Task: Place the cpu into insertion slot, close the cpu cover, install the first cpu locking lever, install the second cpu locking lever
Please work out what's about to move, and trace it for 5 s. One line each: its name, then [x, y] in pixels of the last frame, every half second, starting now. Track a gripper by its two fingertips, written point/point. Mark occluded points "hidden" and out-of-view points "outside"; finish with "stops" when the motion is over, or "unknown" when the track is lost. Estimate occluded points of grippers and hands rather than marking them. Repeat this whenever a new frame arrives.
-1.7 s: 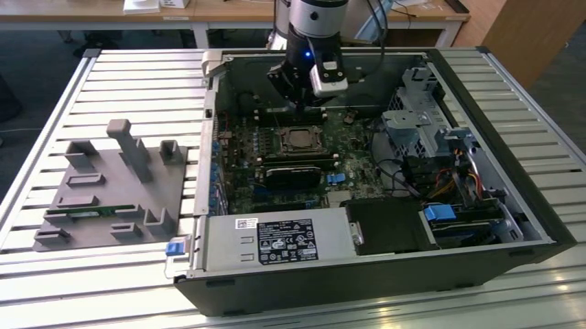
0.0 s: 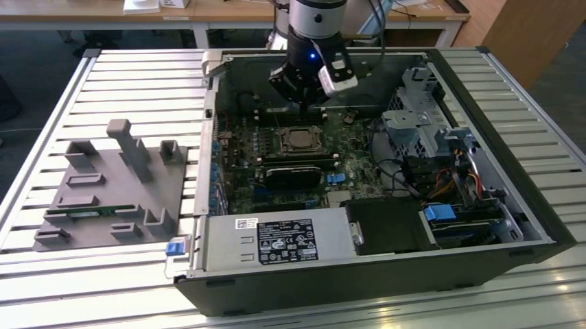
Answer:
gripper: [302, 121]/[302, 121] [303, 120]/[303, 120] [303, 120]/[303, 120] [302, 120]/[301, 120] [298, 121]/[298, 121] [290, 121]/[290, 121] [284, 122]/[283, 122] [276, 122]/[276, 122] [272, 123]/[272, 123] [270, 122]/[270, 122] [268, 121]/[267, 121]

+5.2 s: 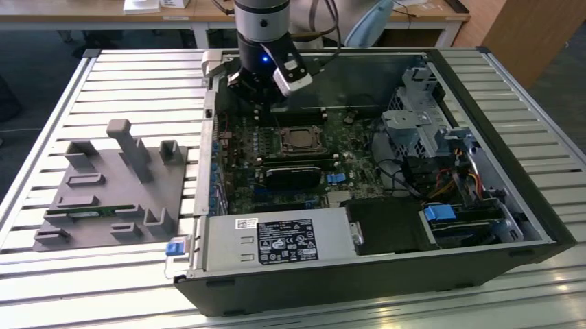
metal cpu locking lever: [277, 120] [277, 120] [277, 120] [277, 120] [277, 119] [280, 117] [283, 116] [292, 119] stops
gripper: [267, 120]/[267, 120] [267, 118]/[267, 118] [267, 117]/[266, 117] [267, 116]/[266, 116] [269, 115]/[268, 115] [274, 115]/[274, 115] [278, 115]/[278, 115] stops

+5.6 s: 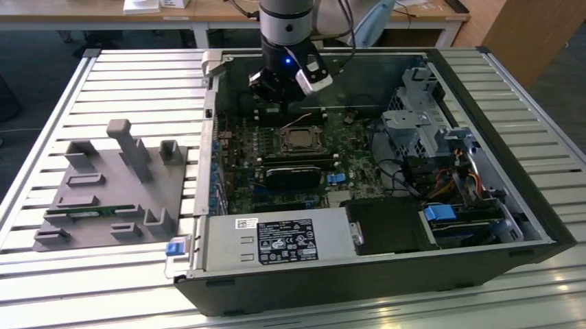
gripper: [284, 118]/[283, 118] [286, 119]/[286, 119] [289, 119]/[289, 119] [291, 121]/[291, 121] [292, 121]/[292, 121] [294, 120]/[294, 120] [297, 120]/[296, 120] [299, 121]/[299, 121] stops

